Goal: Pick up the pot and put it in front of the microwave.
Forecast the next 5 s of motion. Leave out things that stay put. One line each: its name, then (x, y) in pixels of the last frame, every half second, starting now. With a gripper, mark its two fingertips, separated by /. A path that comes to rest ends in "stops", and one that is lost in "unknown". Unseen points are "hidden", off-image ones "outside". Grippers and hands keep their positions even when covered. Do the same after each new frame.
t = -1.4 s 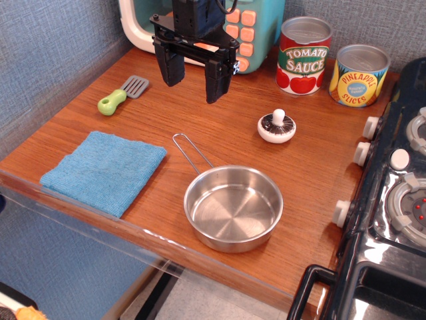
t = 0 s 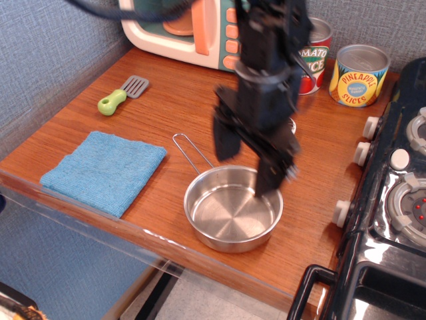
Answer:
steel pot with wire handle: (232, 207) (232, 207) (232, 207) (235, 208) (244, 207) (238, 161) (219, 122) (204, 98) (189, 99) (184, 102) (184, 105)
black robot gripper: (224, 159)/(262, 194) (232, 200)/(268, 244) (242, 230)/(271, 273) (253, 239)/(266, 262) (261, 241)/(267, 251) (260, 187)/(267, 196) (241, 140)/(248, 147) (224, 112)/(231, 117) (208, 112)/(215, 116) (197, 109)/(212, 118) (188, 101)/(217, 119)

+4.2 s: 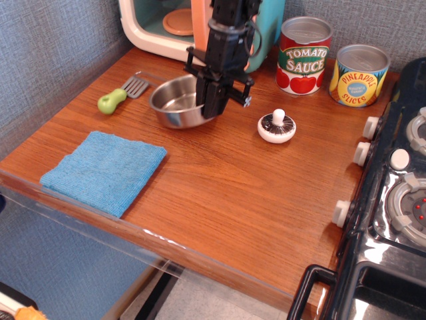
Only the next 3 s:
black robot gripper: (202, 113)/(208, 118) (193, 105)/(214, 118) (185, 97)/(219, 119) (181, 98)/(217, 122) (178, 103)/(215, 126) stops

